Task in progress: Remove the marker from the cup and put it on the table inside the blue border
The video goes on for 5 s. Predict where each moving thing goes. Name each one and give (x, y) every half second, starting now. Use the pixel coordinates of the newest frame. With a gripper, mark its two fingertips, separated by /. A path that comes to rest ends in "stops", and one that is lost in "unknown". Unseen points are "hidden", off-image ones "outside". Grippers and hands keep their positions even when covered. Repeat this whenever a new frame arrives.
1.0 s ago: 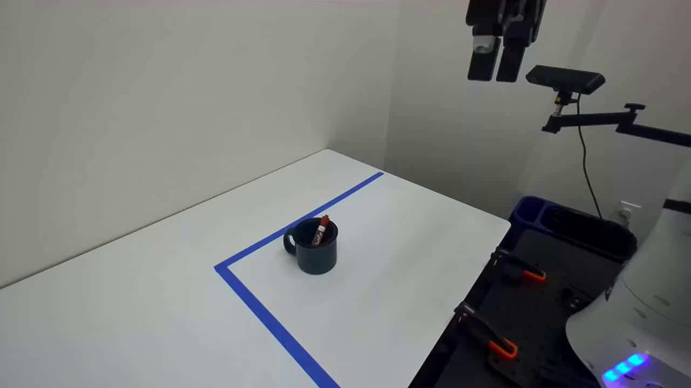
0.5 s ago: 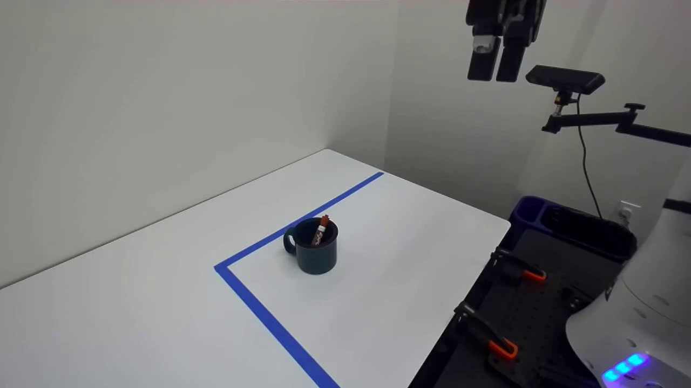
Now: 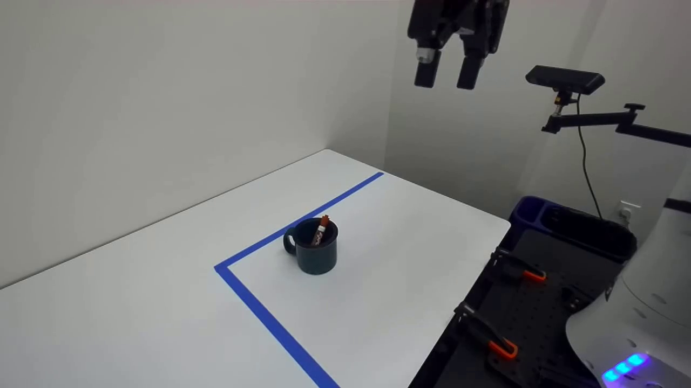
gripper: (463, 88)/(427, 85) (390, 123)/(334, 120) (361, 166)/(311, 160) (344, 200)/(300, 195) (336, 217)/(296, 212) (327, 225)/(301, 222) (322, 232)/(313, 231) (325, 231)/(304, 229) (321, 235)/(308, 234) (325, 238)/(307, 236) (326, 239)/(307, 237)

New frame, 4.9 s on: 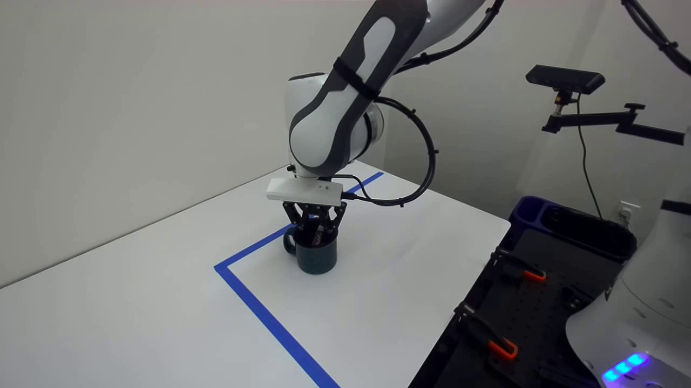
brown and white marker: (317, 237) (317, 237) (315, 237) (318, 217) (321, 198) (327, 185) (350, 201) (365, 217) (362, 232) (359, 242) (349, 244)
gripper: (325, 239)/(308, 237) (324, 241)/(312, 240) (321, 240)/(313, 240) (310, 229)/(303, 228) (310, 196)/(302, 195) (332, 190)/(324, 188) (361, 209)/(353, 208) (367, 220)/(359, 220) (368, 238)/(361, 237) (366, 242)/(355, 241) (375, 231)/(346, 228)

